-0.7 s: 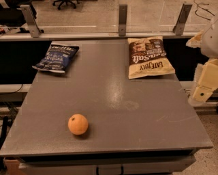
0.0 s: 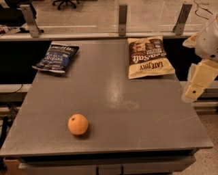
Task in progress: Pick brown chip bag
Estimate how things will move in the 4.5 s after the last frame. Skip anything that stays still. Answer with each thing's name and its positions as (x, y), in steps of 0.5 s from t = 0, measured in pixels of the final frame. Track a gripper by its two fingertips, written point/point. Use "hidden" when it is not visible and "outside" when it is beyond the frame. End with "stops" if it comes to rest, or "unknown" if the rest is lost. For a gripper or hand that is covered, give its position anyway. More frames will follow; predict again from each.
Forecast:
brown chip bag: (149, 58) (149, 58) (149, 58) (149, 58) (149, 58) (149, 57) (148, 53) (146, 49) (140, 43) (135, 37)
robot gripper: (186, 100)/(184, 44) (170, 84)/(175, 37) (160, 71)/(171, 32) (153, 69)/(165, 36) (150, 69)/(161, 40) (148, 69)/(157, 45) (146, 63)/(153, 49) (144, 56)/(148, 50) (140, 46)/(143, 42) (137, 40)/(140, 35)

